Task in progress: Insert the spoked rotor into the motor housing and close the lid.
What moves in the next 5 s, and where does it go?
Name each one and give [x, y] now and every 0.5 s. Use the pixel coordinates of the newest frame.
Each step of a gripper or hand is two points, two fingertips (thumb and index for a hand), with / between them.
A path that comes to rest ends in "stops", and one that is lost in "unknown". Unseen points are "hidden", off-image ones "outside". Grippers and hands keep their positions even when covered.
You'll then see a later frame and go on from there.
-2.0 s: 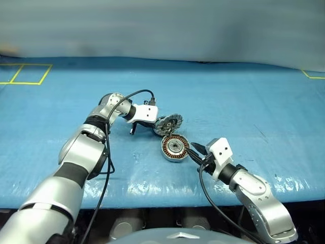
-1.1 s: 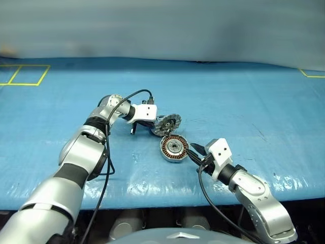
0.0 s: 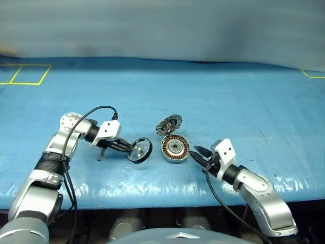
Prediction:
spoked rotor: [140, 150] [159, 151] [169, 145] [171, 145] [173, 146] [174, 146] [174, 146] [174, 146] [174, 145] [169, 145] [169, 145]
left gripper: [135, 148]/[132, 151] [154, 149]/[151, 152] [164, 144]/[161, 147] [165, 141]/[162, 147] [166, 138]/[162, 147] [165, 137]/[161, 148] [157, 141]/[156, 150] [155, 143]/[157, 152] [155, 142]/[157, 151] [156, 140]/[157, 150] [152, 141]/[154, 150]
right gripper: [193, 146]/[189, 150] [194, 149]/[189, 154] [193, 150]/[188, 154] [193, 150]/[188, 154] [193, 150]/[187, 154] [192, 148]/[187, 152] [188, 137]/[183, 140] [175, 133]/[173, 135] [178, 134]/[176, 137] [175, 135]/[172, 138] [186, 132]/[184, 134]

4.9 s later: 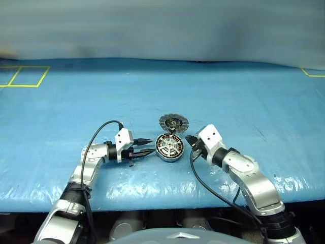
round metal lid: [174, 123] [173, 123] [172, 131] [169, 140] [168, 145] stops
left gripper: [153, 141]/[155, 149] [147, 142]/[150, 150] [144, 143]/[148, 151] [144, 142]/[147, 150] [145, 142]/[148, 149] [146, 141]/[149, 148] [146, 142]/[150, 150] [147, 143]/[150, 151] [146, 143]/[150, 151] [146, 143]/[150, 151] [153, 141]/[155, 146]
right gripper: [187, 135]/[185, 137] [181, 117]/[178, 119] [170, 118]/[168, 120] [166, 133]/[164, 136] [165, 141]/[162, 146] [167, 136]/[158, 151] [168, 135]/[159, 150] stops

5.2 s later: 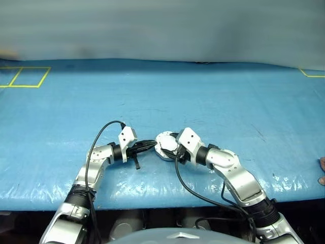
round motor housing: [169, 147] [169, 147] [170, 147] [170, 147] [170, 147] [169, 143] [169, 131] [162, 121] [156, 125] stops
round metal lid: [169, 144] [169, 145] [170, 145] [170, 145] [169, 145] [169, 141] [168, 128] [162, 120] [155, 124] stops
left gripper: [156, 141]/[157, 143] [159, 142]/[160, 144] [161, 143]/[162, 145] [161, 143]/[162, 145] [160, 143]/[161, 145] [157, 140]/[158, 142] [152, 132]/[154, 132] [152, 130]/[154, 124] [154, 128]/[156, 121] stops
right gripper: [170, 134]/[161, 148] [175, 131]/[163, 143] [181, 128]/[166, 137] [185, 137]/[174, 137] [182, 147]/[177, 141] [182, 142]/[179, 136] [182, 130]/[181, 123] [177, 123]/[175, 114] [170, 125]/[168, 117] stops
human hand: [319, 180]/[321, 159] [320, 182]/[322, 161] [322, 184]/[324, 163] [322, 185]/[324, 164] [322, 185]/[324, 165] outside outside outside outside outside outside

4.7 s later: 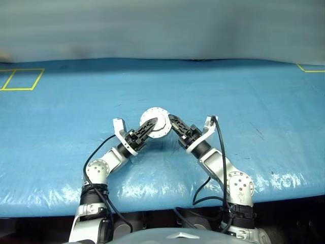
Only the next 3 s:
round motor housing: [156, 124] [154, 127] [133, 118] [127, 107] [125, 103] stops
round metal lid: [156, 123] [154, 126] [132, 117] [127, 105] [125, 101] stops
left gripper: [155, 126]/[157, 118] [153, 129]/[156, 121] [132, 120]/[133, 111] [127, 108]/[128, 99] [113, 109]/[113, 100] [122, 119]/[129, 122] [145, 128]/[157, 144]
right gripper: [171, 123]/[169, 114] [168, 125]/[166, 117] [178, 116]/[176, 110] [177, 121]/[176, 114] [174, 127]/[172, 121] [188, 125]/[181, 125] [200, 127]/[186, 135]

